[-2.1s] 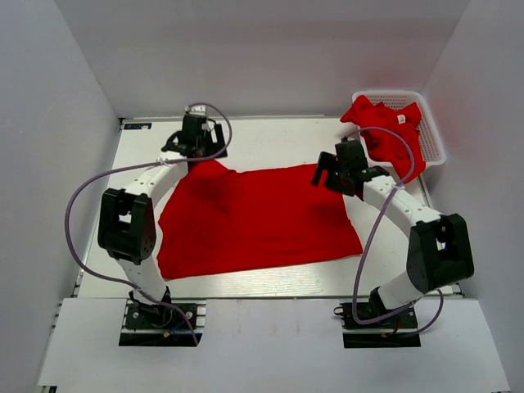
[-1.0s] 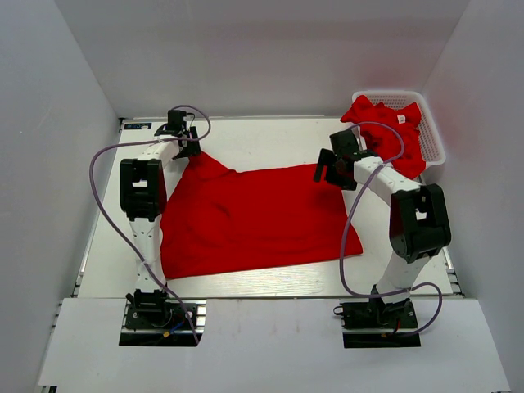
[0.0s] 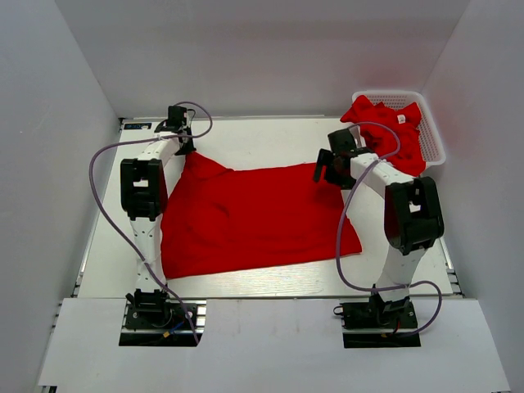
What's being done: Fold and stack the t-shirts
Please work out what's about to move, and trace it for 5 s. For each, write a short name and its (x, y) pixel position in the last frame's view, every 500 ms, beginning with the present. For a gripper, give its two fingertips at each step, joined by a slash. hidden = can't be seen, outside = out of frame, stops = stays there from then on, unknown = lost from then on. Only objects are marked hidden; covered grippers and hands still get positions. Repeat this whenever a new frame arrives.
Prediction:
red t-shirt: (252, 218) (252, 218) (252, 218) (252, 218) (252, 218) (254, 219) (258, 224) (261, 227) (263, 230) (261, 231) (259, 232)
robot's left gripper: (187, 153)/(187, 153) (190, 152)/(190, 152) (194, 154)/(194, 154) (195, 154)/(195, 154) (193, 153)/(193, 153) (192, 183)/(192, 183) (188, 204)/(188, 204) (192, 239)/(192, 239) (187, 266)/(208, 255) (185, 230)/(206, 219) (183, 219)/(204, 207)
robot's right gripper: (318, 182)/(341, 187) (315, 161)/(337, 167) (318, 158)/(340, 164) (331, 163)/(331, 163) (331, 163)/(331, 163) (335, 159)/(335, 159) (338, 161)/(338, 161) (338, 161)/(338, 161) (337, 163)/(337, 163) (339, 174)/(339, 174) (343, 184)/(343, 184)

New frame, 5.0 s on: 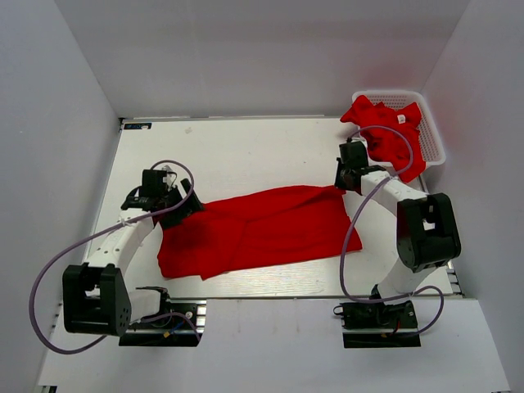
robot's left gripper: (183, 221)/(204, 209) (188, 213)/(197, 208) (192, 210)/(192, 210) (176, 222)/(195, 212) (182, 224)/(196, 216) (191, 218)/(191, 218) (185, 211)/(185, 211) (179, 203)/(179, 203) (180, 209)/(180, 209) (166, 208)/(188, 195) (183, 198)/(205, 187)
robot's right gripper: (343, 184)/(343, 184) (346, 180)/(346, 180) (347, 180)/(347, 180) (347, 180)/(347, 180) (348, 180)/(348, 180) (348, 181)/(348, 181) (350, 183)/(350, 183) (354, 192)/(354, 192) (354, 209)/(354, 209) (347, 201)/(373, 208) (321, 198)/(344, 202)

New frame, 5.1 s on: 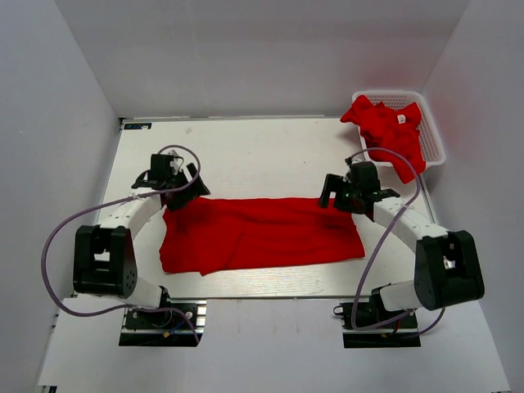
red t-shirt: (259, 233) (257, 225) (256, 199) (254, 196) (254, 196) (254, 196) (254, 196) (254, 196) (254, 196) (255, 196) (255, 180)
robot's left gripper: (188, 203)/(209, 192) (203, 200)/(223, 189) (243, 135)/(258, 128) (269, 135)/(282, 132) (252, 113)/(271, 113) (215, 207)/(238, 203) (202, 266)/(226, 261) (219, 272)/(229, 271) (224, 275)/(224, 275) (228, 263)/(228, 263) (231, 218)/(231, 218)
robot's right gripper: (319, 203)/(341, 207) (314, 213)/(334, 218) (272, 256)/(286, 248) (250, 274)/(260, 258) (251, 248)/(267, 230) (277, 244)/(300, 237) (277, 263)/(299, 258) (279, 265)/(292, 262) (285, 265)/(285, 265) (288, 261)/(288, 261) (284, 210)/(284, 210)

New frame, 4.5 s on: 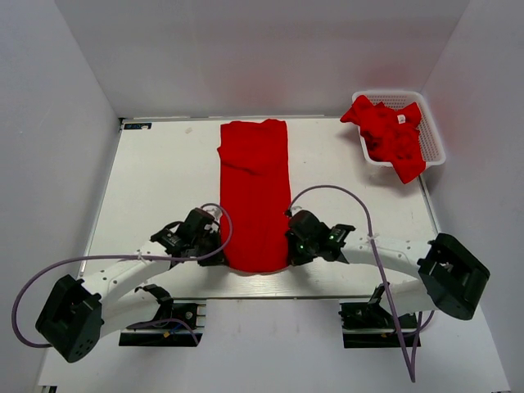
red t-shirt: (255, 196) (255, 180) (255, 171) (255, 168) stops
robot's left gripper: (228, 263)/(228, 263) (231, 218)/(231, 218) (226, 181)/(226, 181) (224, 174)/(224, 174) (226, 170)/(226, 170) (225, 169)/(226, 169) (206, 148)/(228, 140) (202, 184)/(225, 178) (198, 189)/(221, 183) (199, 191)/(223, 186) (214, 203)/(234, 200)
robot's right gripper: (288, 261)/(288, 261) (284, 210)/(284, 210) (285, 184)/(285, 184) (286, 172)/(286, 172) (284, 167)/(284, 167) (283, 167)/(285, 166) (277, 144)/(299, 142) (263, 180)/(282, 173) (250, 169)/(268, 162) (264, 159)/(285, 154) (286, 199)/(308, 198)

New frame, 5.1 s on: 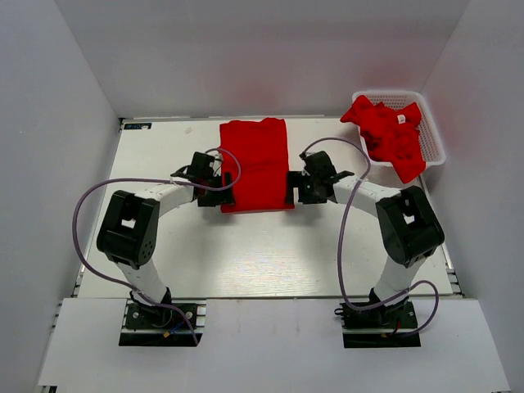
red t-shirt: (255, 166) (255, 166) (257, 177) (254, 194) (252, 188) (251, 183) (249, 178) (246, 177) stops
robot's left gripper: (216, 204)/(234, 202) (226, 208)/(230, 207) (226, 220)/(226, 220) (225, 220)/(225, 220) (216, 188)/(216, 188) (213, 167)/(213, 167) (211, 161)/(211, 161) (214, 160)/(214, 160) (201, 163)/(217, 157) (189, 172)/(211, 163) (204, 181)/(221, 176)
robot's right gripper: (285, 202)/(307, 201) (284, 208)/(290, 208) (295, 219)/(295, 219) (303, 226)/(303, 226) (297, 182)/(297, 182) (291, 158)/(291, 158) (287, 152)/(287, 152) (285, 152)/(285, 152) (277, 151)/(284, 151) (274, 151)/(292, 149) (289, 167)/(309, 165)

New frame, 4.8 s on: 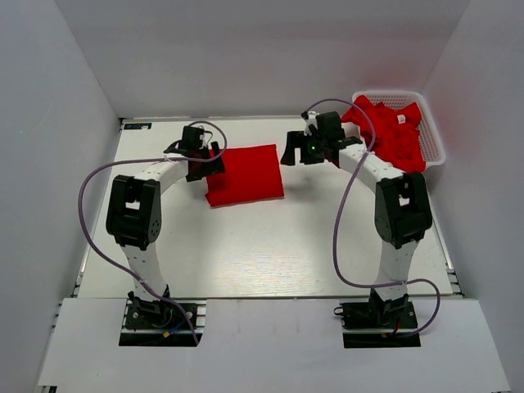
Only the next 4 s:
red t-shirt: (244, 175) (243, 174) (228, 168) (192, 152) (171, 144) (161, 142) (156, 142) stops
robot's left gripper: (201, 177)/(222, 171) (212, 179)/(218, 178) (200, 163)/(200, 163) (161, 133)/(161, 133) (137, 128)/(137, 128) (121, 131)/(141, 130) (132, 126)/(156, 123) (189, 182)/(214, 179) (184, 192)/(211, 188)
robot's right gripper: (282, 161)/(301, 160) (296, 169)/(318, 167) (305, 177)/(328, 176) (309, 173)/(333, 172) (313, 173)/(338, 172) (315, 167)/(340, 167) (315, 168)/(340, 168) (318, 199)/(342, 200) (314, 203)/(337, 203)

